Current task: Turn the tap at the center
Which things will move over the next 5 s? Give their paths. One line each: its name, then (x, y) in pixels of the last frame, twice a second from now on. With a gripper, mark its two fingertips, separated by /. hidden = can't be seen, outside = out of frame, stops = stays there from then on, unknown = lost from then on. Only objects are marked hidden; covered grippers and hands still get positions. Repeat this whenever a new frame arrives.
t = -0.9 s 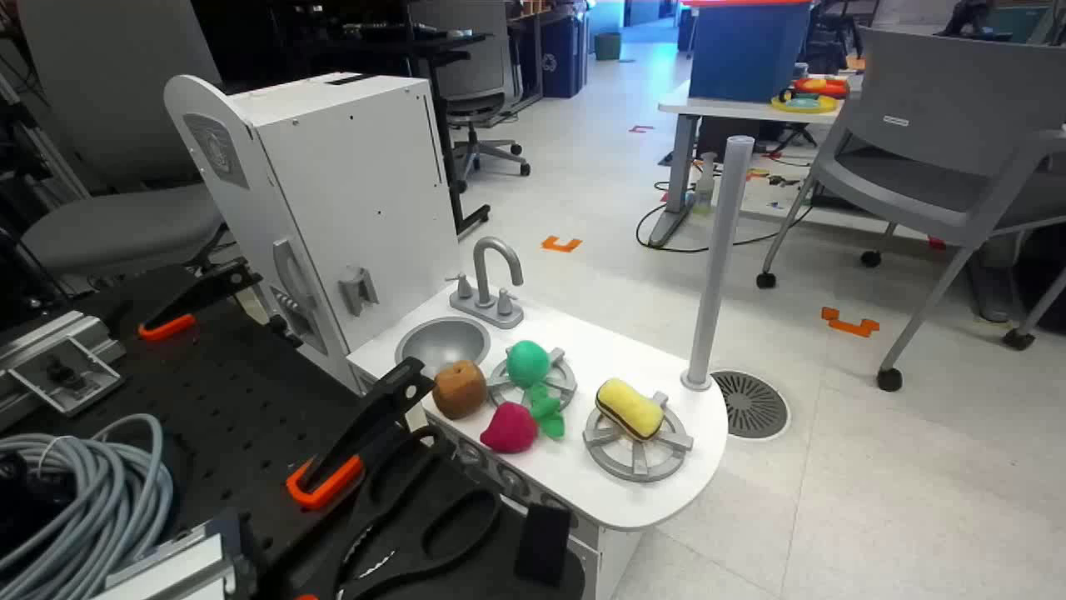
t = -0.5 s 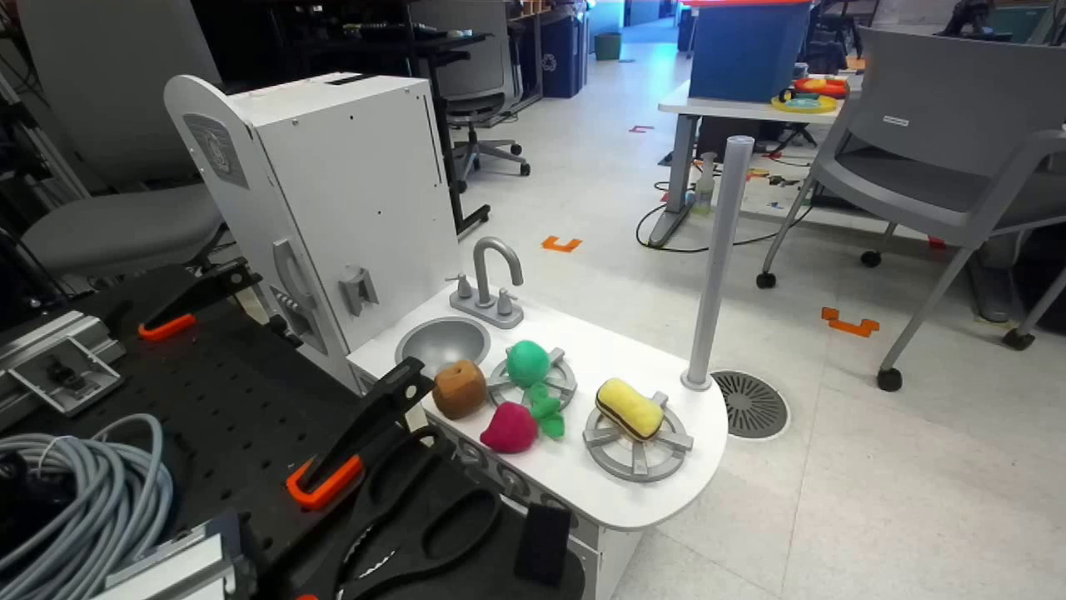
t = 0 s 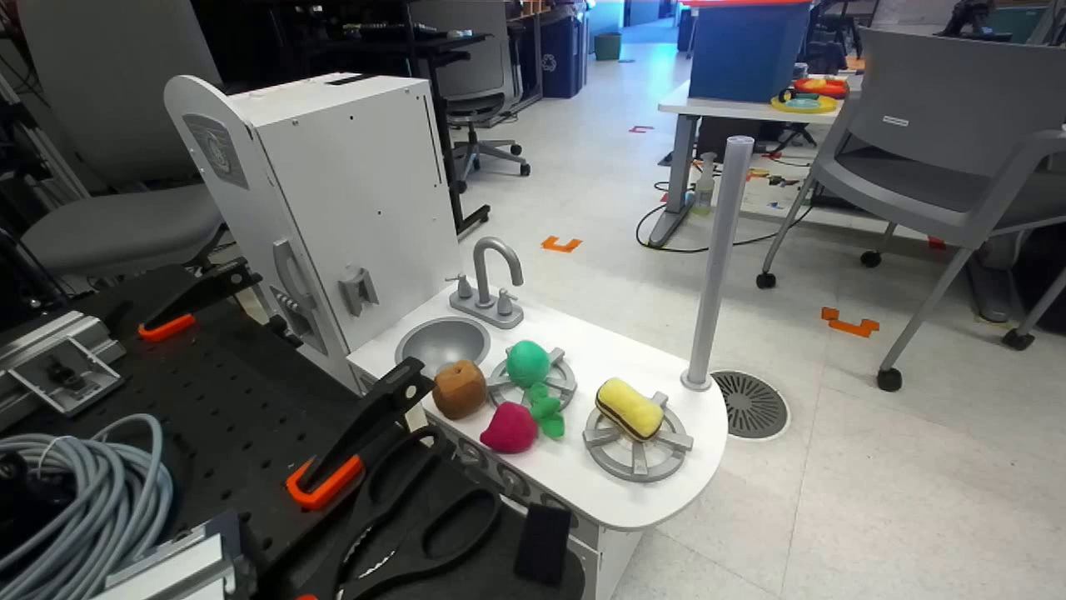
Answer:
grey toy tap spout: (495, 265) (495, 265) (495, 265) (495, 265) (495, 265) (495, 265) (495, 265) (495, 265) (490, 267) (478, 270) (468, 269)
black two-finger gripper: outside outside outside (458, 228)/(531, 220) (472, 254)/(536, 248) (469, 260)/(530, 253) (468, 272)/(526, 263) (466, 279)/(524, 269) (453, 285)/(511, 275) (426, 288)/(485, 279) (393, 285)/(453, 284)

